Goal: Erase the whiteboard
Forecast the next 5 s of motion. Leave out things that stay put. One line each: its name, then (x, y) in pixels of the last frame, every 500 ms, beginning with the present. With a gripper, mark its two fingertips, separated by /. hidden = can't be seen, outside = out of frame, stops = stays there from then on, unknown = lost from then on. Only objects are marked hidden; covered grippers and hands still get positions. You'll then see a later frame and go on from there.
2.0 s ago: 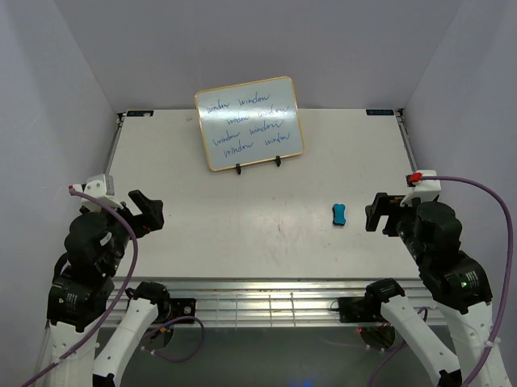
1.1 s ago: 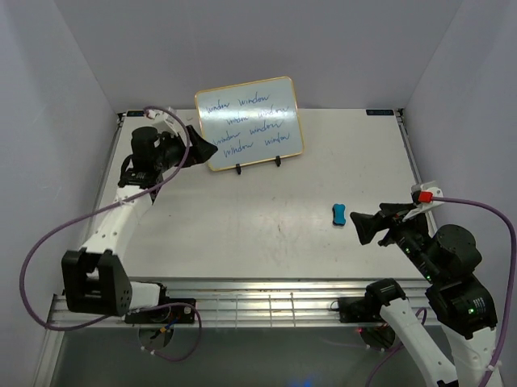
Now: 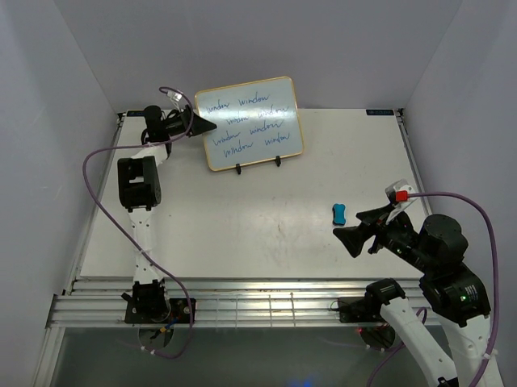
yellow-framed whiteboard: (250, 123) (250, 123) (250, 123) (250, 123) (250, 122) (251, 118) (250, 104) (250, 132) (245, 205) (246, 229) (247, 237)
robot's left gripper: (212, 128)/(215, 126) (216, 128)/(218, 127) (219, 125)/(219, 124) (220, 125)/(220, 125) (220, 123)/(220, 123) (221, 122)/(221, 122) (216, 96)/(216, 96) (231, 140)/(231, 140) (216, 209)/(216, 209) (217, 226)/(217, 227) (217, 232)/(217, 232)
robot's right gripper: (334, 228)/(356, 213) (333, 228)/(355, 213) (331, 229)/(354, 213) (331, 230)/(353, 214) (330, 230)/(352, 214) (331, 230)/(353, 215) (330, 231)/(351, 216) (338, 213)/(364, 209) (351, 196)/(378, 195) (334, 211)/(362, 211) (330, 212)/(351, 211)

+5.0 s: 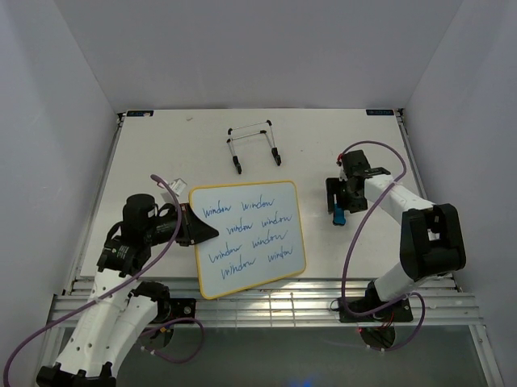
yellow-framed whiteboard: (247, 238) (249, 240) (249, 240) (250, 239) (250, 239) (254, 246) stops
blue eraser: (339, 214) (339, 214) (339, 214) (337, 212) (332, 207) (245, 210) (229, 212) (221, 217) (232, 214) (230, 214) (215, 222)
robot's right gripper: (330, 211)/(351, 211) (332, 211)/(346, 210) (333, 211)/(344, 211) (335, 214)/(343, 214) (327, 205)/(334, 205) (236, 209)/(241, 203) (227, 213)/(232, 206) (218, 218)/(222, 210) (224, 215)/(228, 207) (238, 212)/(243, 205) (211, 224)/(215, 216)

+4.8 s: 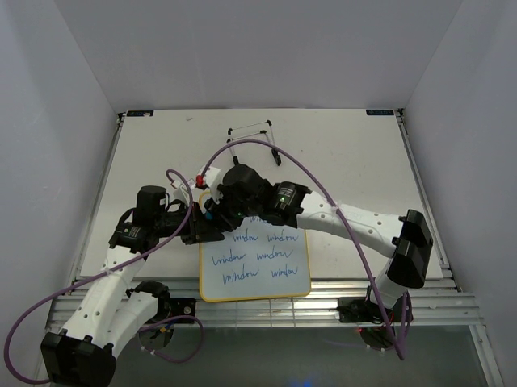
blue eraser: (214, 219) (217, 225) (262, 219) (274, 221) (279, 224) (268, 224) (274, 225) (284, 234) (246, 244) (242, 241) (270, 229)
robot's right gripper: (214, 222)/(218, 215) (218, 225)/(223, 218) (265, 218)/(271, 215) (239, 228)/(244, 225) (276, 225)/(281, 224) (244, 226)/(249, 223) (287, 226)/(293, 225) (290, 224)/(296, 223) (233, 243)/(239, 240) (236, 240)/(242, 236) (273, 226)/(279, 225)

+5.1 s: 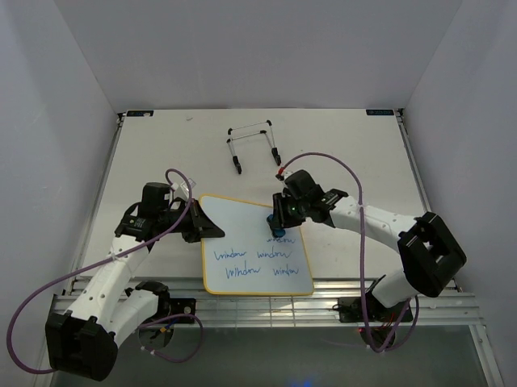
blue eraser: (275, 227) (281, 227) (288, 228) (290, 231) (265, 238) (276, 242) (283, 249) (237, 254) (273, 250) (230, 259) (208, 258)
robot's left gripper: (223, 234)/(223, 234) (222, 234)/(223, 234) (222, 234)/(222, 234) (221, 233)/(222, 233) (219, 233)/(219, 233) (220, 232)/(220, 232) (218, 228)/(218, 228) stops
robot's right gripper: (270, 226)/(276, 225) (241, 239)/(246, 236) (284, 231)/(289, 231) (292, 232)/(297, 233) (254, 242)/(258, 240) (288, 239)/(294, 238) (280, 252)/(286, 250) (226, 256)/(231, 253) (274, 249)/(280, 248) (226, 260)/(232, 256) (199, 259)/(204, 254)

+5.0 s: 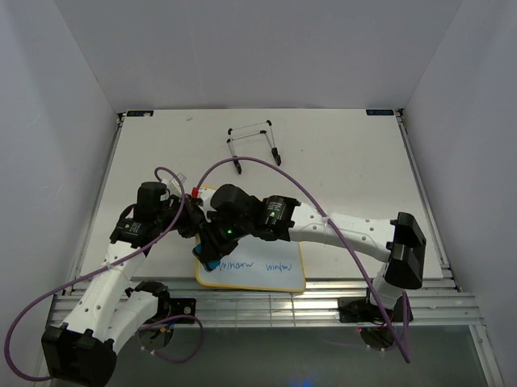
blue eraser: (206, 258) (244, 241) (216, 260) (211, 276) (225, 269) (245, 258) (203, 276) (247, 240) (223, 253) (250, 263) (283, 251)
robot's right gripper: (203, 257)/(208, 252) (245, 239)/(251, 236) (210, 264)/(215, 258) (206, 281)/(210, 273) (229, 266)/(234, 260) (246, 257)/(251, 252) (190, 280)/(194, 272) (260, 238)/(266, 235) (206, 266)/(210, 260) (248, 263)/(252, 259) (279, 250)/(284, 249)

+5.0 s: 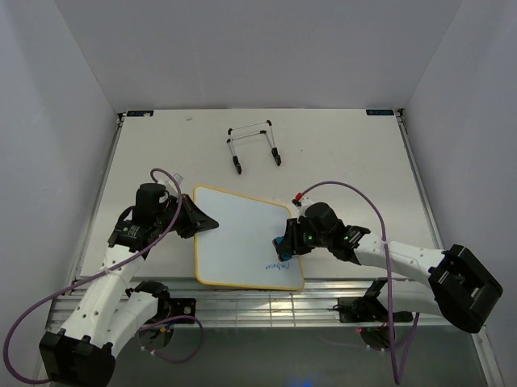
yellow-framed whiteboard: (247, 241) (247, 239) (246, 235) (246, 235) (245, 234) (245, 233) (243, 230) (239, 226) (233, 219) stops
blue eraser: (283, 249) (282, 272) (256, 266) (285, 258) (278, 251) (269, 244) (289, 235) (318, 224) (331, 229) stops
robot's left gripper: (215, 224)/(216, 223) (215, 222)/(216, 221) (214, 220)/(215, 220) (214, 220)/(215, 219) (212, 218)/(213, 217) (213, 217)/(214, 216) (213, 217)/(213, 217) (211, 215)/(212, 215) (205, 208)/(206, 208) stops
robot's right gripper: (279, 250)/(284, 249) (278, 272)/(282, 270) (251, 266)/(256, 263) (281, 258)/(287, 257) (279, 252)/(285, 251) (241, 243)/(246, 240) (291, 244)/(297, 244) (316, 220)/(323, 220) (327, 229)/(334, 229) (328, 230)/(336, 230) (326, 226)/(340, 226)

